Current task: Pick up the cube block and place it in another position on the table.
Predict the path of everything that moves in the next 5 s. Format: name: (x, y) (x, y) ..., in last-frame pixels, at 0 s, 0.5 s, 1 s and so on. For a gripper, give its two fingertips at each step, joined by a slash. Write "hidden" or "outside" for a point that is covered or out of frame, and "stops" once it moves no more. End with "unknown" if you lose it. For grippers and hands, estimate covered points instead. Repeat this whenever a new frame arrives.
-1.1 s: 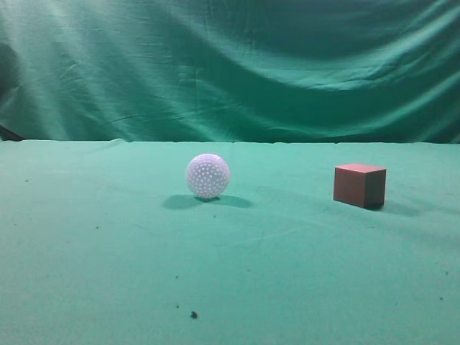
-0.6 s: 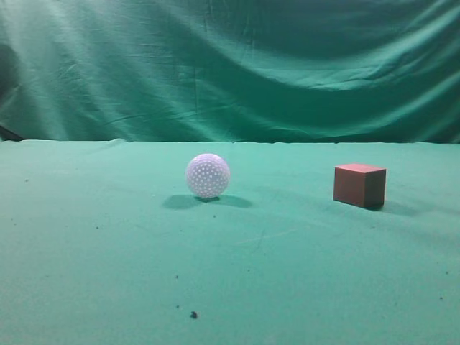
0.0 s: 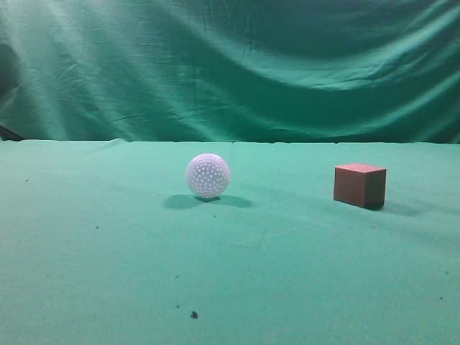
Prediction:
red cube block: (360, 185) (360, 185) (360, 185) (360, 185) (360, 185) (361, 182) (367, 163) (373, 144) (371, 149) (368, 157) (368, 157)
black robot gripper: outside outside outside outside outside (328, 192)/(387, 178) (342, 172)/(387, 164) (357, 153)/(388, 150) (372, 120)/(399, 119) (385, 91)/(410, 90) outside

